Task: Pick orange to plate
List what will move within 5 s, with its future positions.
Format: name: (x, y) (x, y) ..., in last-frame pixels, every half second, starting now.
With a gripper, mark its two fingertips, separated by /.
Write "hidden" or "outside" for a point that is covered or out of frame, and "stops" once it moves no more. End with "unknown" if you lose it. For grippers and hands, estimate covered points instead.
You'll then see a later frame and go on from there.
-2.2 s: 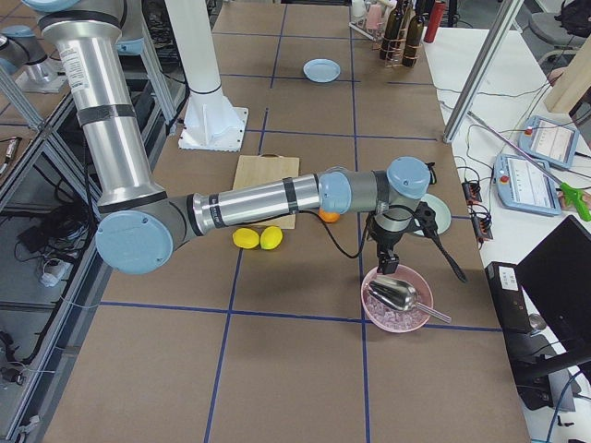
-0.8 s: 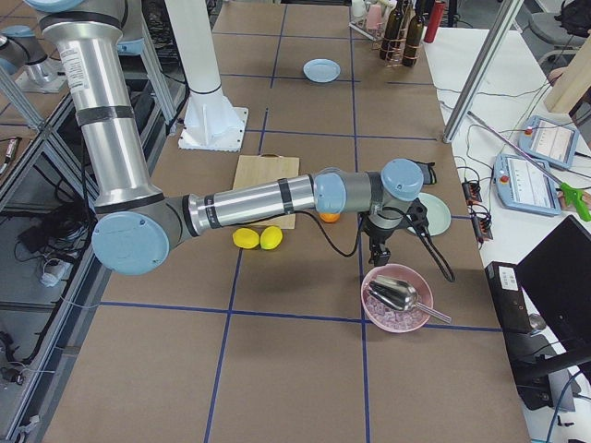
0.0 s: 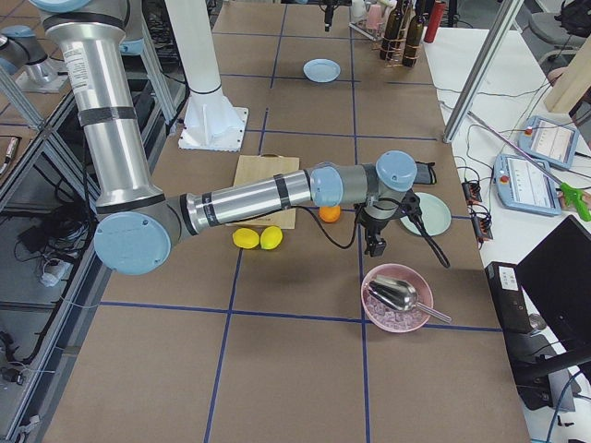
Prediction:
light blue plate: (321, 70) (321, 70) (321, 70) (321, 71) (323, 74) (329, 83) (319, 120) (315, 127) stops
robot's left gripper: (327, 29)/(325, 34) (322, 49)/(321, 55) (322, 57)/(321, 63) (321, 63)/(320, 67) (321, 65)/(321, 65) (328, 74)/(328, 74) (315, 112)/(315, 112) (312, 121)/(312, 121) (311, 119)/(311, 119) (311, 117)/(311, 119) (316, 100)/(318, 104)
robot's right gripper: (358, 224)/(368, 252) (357, 224)/(367, 252) (357, 224)/(367, 252) (357, 224)/(367, 252) (357, 224)/(367, 252) (357, 223)/(367, 252) (357, 223)/(367, 251) (357, 224)/(367, 251) (357, 224)/(366, 252) (356, 221)/(367, 249) (356, 206)/(363, 232)

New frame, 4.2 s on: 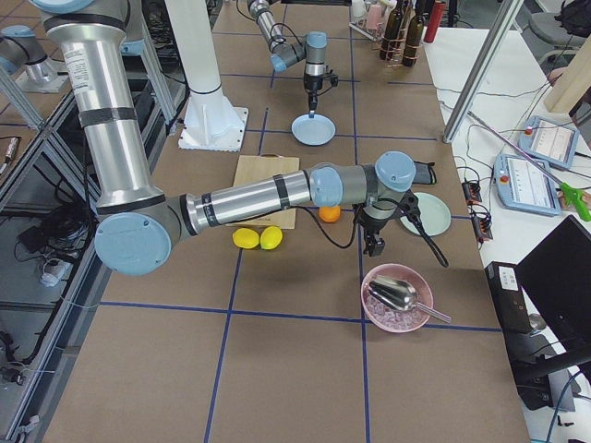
orange fruit: (330, 211) (330, 211) (330, 211) (330, 211) (330, 211) (330, 211) (330, 211) (330, 211) (326, 183) (322, 155) (318, 131)
robot's left gripper: (310, 119)/(310, 119) (313, 110)/(315, 113) (317, 98)/(319, 101) (321, 91)/(324, 94) (322, 88)/(324, 92) (322, 88)/(324, 91) (322, 88)/(324, 91) (322, 87)/(324, 91) (322, 84)/(324, 87) (331, 55)/(331, 56) (335, 37)/(332, 41)
robot's right gripper: (357, 223)/(366, 251) (356, 217)/(366, 244) (353, 199)/(356, 224) (326, 193)/(326, 214) (323, 193)/(323, 213) (329, 195)/(329, 215) (328, 198)/(328, 217) (327, 200)/(327, 219) (329, 195)/(329, 211) (330, 148)/(329, 163) (317, 124)/(314, 138)

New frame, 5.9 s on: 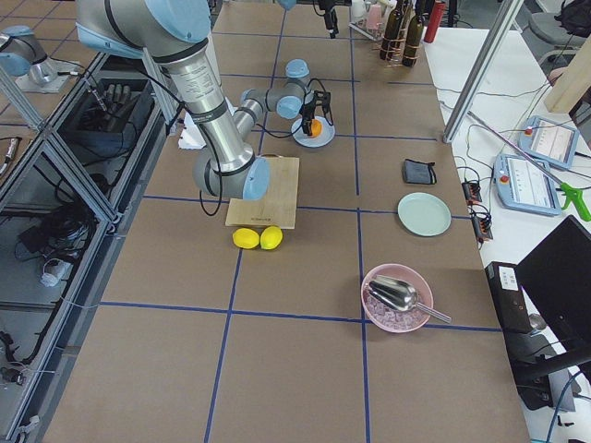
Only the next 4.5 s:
robot's left gripper: (335, 36)/(332, 40) (335, 36)/(332, 40) (333, 35)/(330, 40) (338, 12)/(330, 20) outside outside outside outside stops
robot's right gripper: (312, 122)/(310, 135) (315, 115)/(313, 131) (320, 108)/(315, 126) (334, 147)/(332, 169) (342, 213)/(350, 240) (338, 236)/(346, 265) (336, 238)/(343, 267) (336, 247)/(342, 277) stops

